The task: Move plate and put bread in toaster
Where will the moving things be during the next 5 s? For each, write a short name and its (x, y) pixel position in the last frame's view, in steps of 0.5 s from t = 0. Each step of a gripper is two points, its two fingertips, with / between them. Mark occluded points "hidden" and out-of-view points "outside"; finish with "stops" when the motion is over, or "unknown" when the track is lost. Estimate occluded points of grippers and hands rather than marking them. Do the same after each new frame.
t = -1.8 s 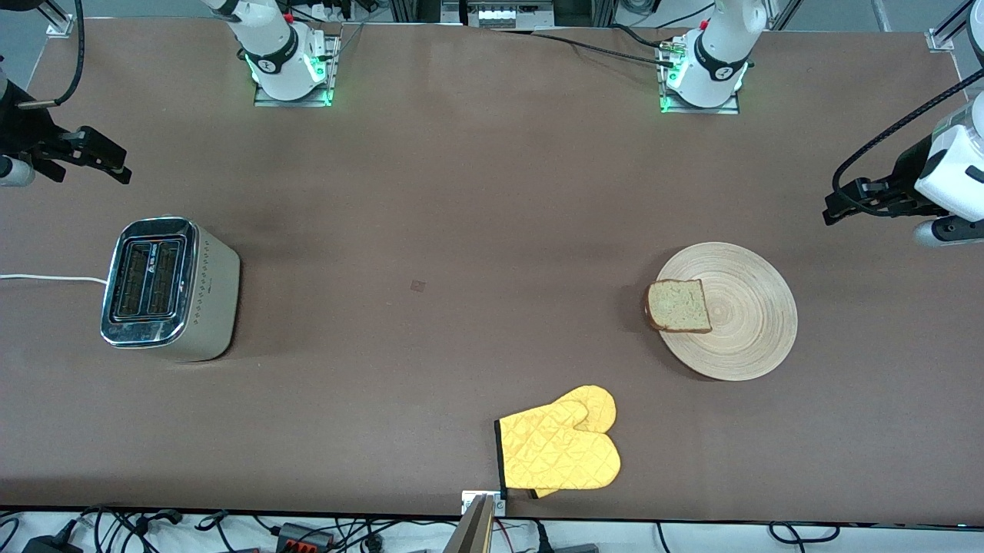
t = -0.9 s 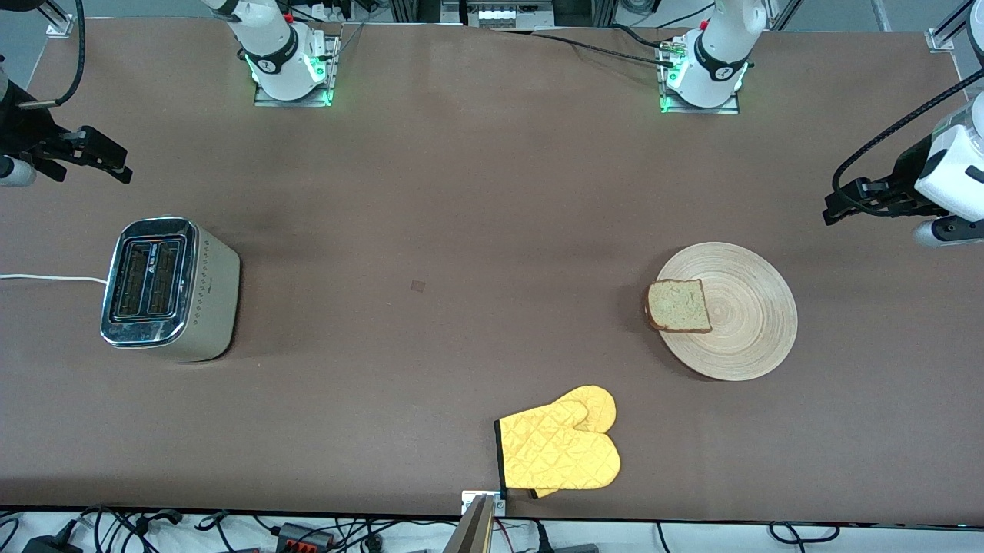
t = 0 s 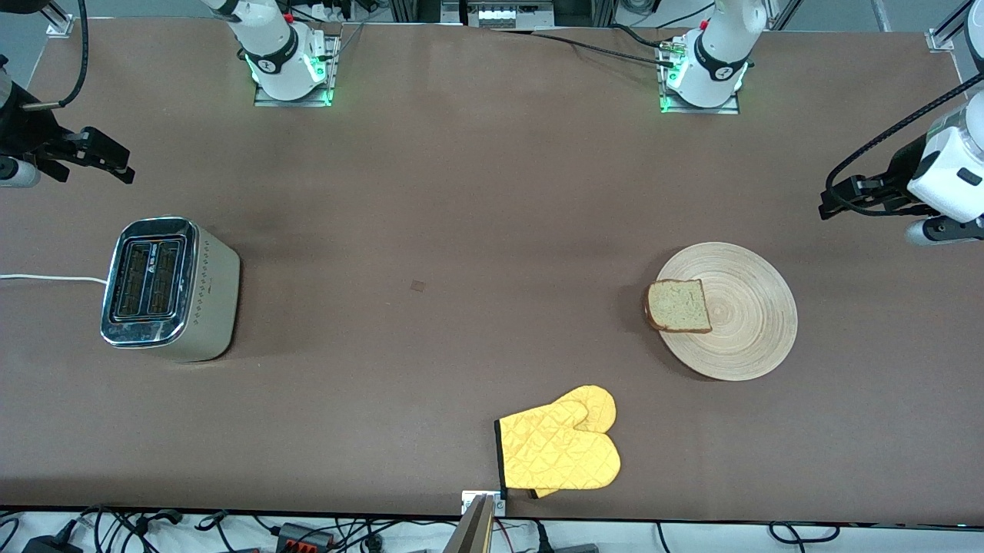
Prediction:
round wooden plate: (726, 310) (726, 310) (726, 310) (726, 310) (726, 310) (722, 310) (689, 307) (598, 303) (508, 298) (477, 294) (455, 290)
slice of bread: (678, 306) (678, 306) (678, 306) (678, 306) (678, 306) (672, 305) (637, 302) (548, 295) (460, 288) (431, 284) (411, 281)
robot's left gripper: (823, 214)/(882, 207) (854, 242)/(891, 237) (837, 263)/(855, 265) (797, 289)/(815, 298) (774, 296)/(787, 304) (767, 295)/(773, 300) (746, 293)/(746, 294) (662, 302)/(662, 302) (558, 291)/(559, 292) (522, 279)/(523, 280) (508, 280)/(510, 282)
robot's right gripper: (68, 175)/(128, 178) (71, 176)/(131, 178) (73, 177)/(133, 179) (74, 178)/(134, 180) (77, 178)/(137, 180) (77, 178)/(137, 180) (78, 178)/(137, 180) (80, 180)/(139, 182) (84, 185)/(143, 187) (124, 201)/(180, 199) (221, 239)/(268, 233)

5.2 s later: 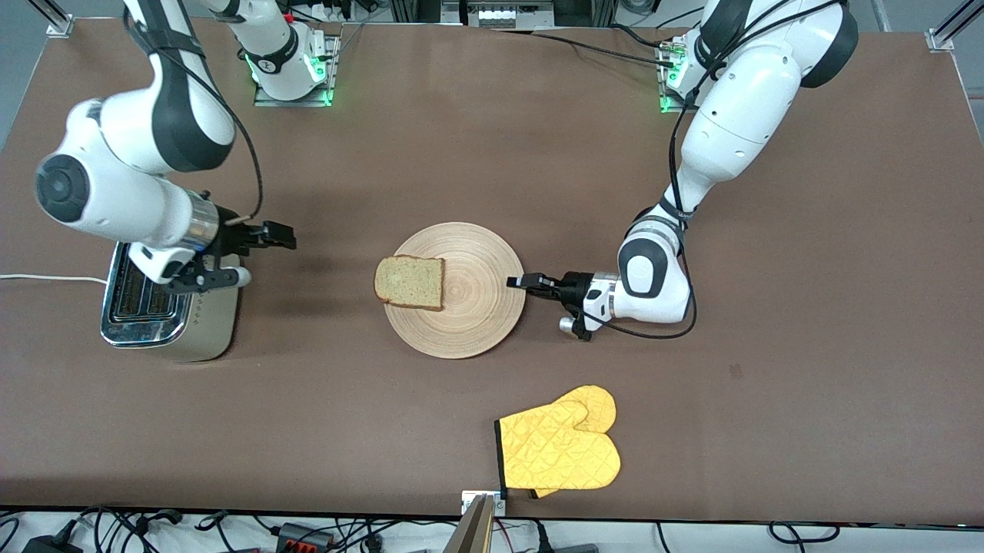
slice of bread: (411, 281) (411, 281) (411, 281) (411, 281) (412, 285) (413, 289) (352, 281) (220, 265) (145, 270) stops
robot's left gripper: (507, 282)/(511, 285) (564, 296)/(578, 308) (706, 284)/(729, 303) (807, 252)/(850, 277) (851, 204)/(907, 212) (821, 204)/(874, 203) (808, 204)/(863, 204) stops
robot's right gripper: (248, 249)/(291, 243) (315, 271)/(354, 268) (349, 276)/(377, 277) (363, 279)/(388, 280) (378, 283)/(387, 284) (382, 287)/(385, 288) (341, 282)/(345, 282) (185, 256)/(190, 256) (100, 262)/(106, 262) stops

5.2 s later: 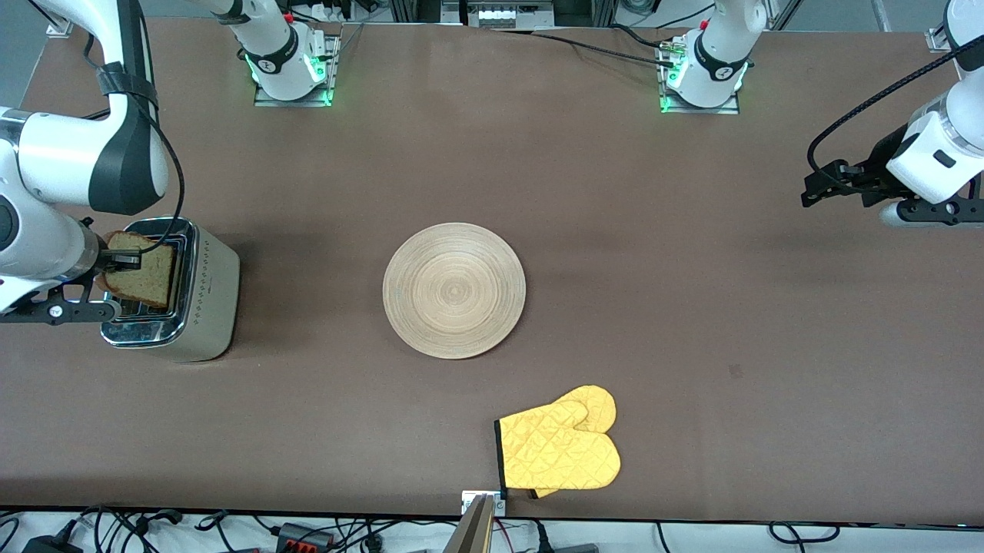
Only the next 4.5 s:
robot's right gripper: (104, 262)/(110, 262) (113, 268)/(118, 268) (134, 269)/(139, 269) (115, 273)/(154, 275) (67, 254)/(133, 258) (74, 256)/(134, 262) (46, 257)/(106, 263) (47, 248)/(108, 254) (59, 230)/(117, 236) (64, 197)/(122, 202)

